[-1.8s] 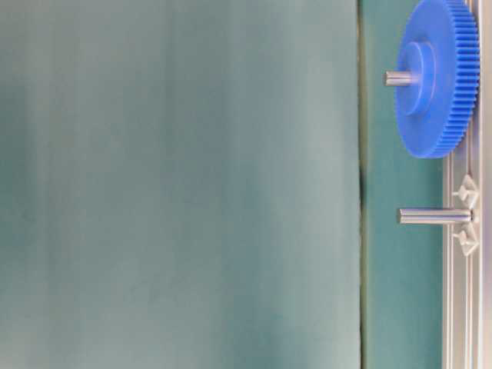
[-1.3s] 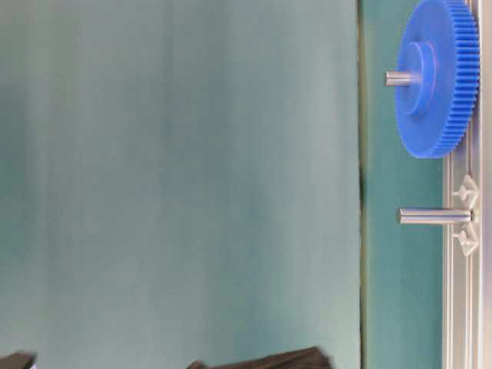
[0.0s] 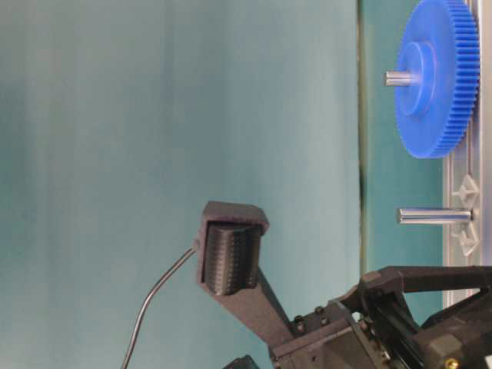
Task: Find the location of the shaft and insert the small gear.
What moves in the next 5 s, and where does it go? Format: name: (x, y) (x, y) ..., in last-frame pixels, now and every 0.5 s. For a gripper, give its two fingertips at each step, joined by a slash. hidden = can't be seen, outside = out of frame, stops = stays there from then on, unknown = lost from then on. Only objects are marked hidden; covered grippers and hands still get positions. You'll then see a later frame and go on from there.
small blue gear: hidden hidden hidden hidden hidden hidden (373, 228) (385, 218) (394, 215) stops
robot's left gripper: (490, 241)/outside outside outside outside (370, 211)/(401, 222) (293, 204)/(310, 207) (309, 203)/(330, 204) (320, 189)/(343, 188) (339, 191)/(364, 191) (340, 185)/(366, 185) (340, 187)/(366, 187)

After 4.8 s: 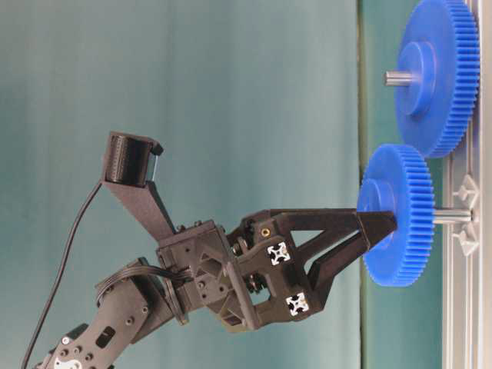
small blue gear: (397, 215) (397, 215) (397, 215) (396, 216) (396, 216) (402, 216) (417, 216) (433, 217) stops
robot's left gripper: (340, 188)/(367, 188) (338, 184)/(363, 182) (338, 186)/(365, 185) (327, 180)/(361, 177) (295, 168)/(320, 162) (298, 175)/(301, 174) (356, 196)/(359, 196) (247, 168)/(248, 167) (211, 200)/(213, 200) (220, 242)/(221, 249) (217, 259)/(216, 272)

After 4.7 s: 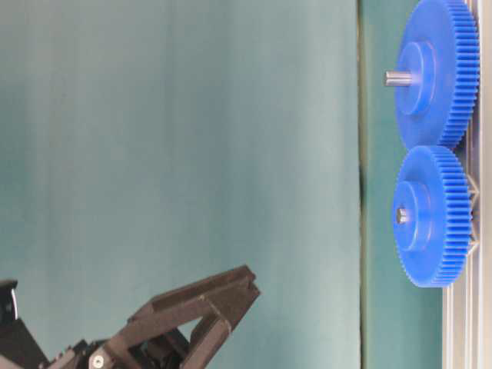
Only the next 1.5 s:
robot's left gripper: (212, 251)/(209, 260) (219, 260)/(218, 274) (216, 257)/(214, 269) (216, 257)/(214, 269)

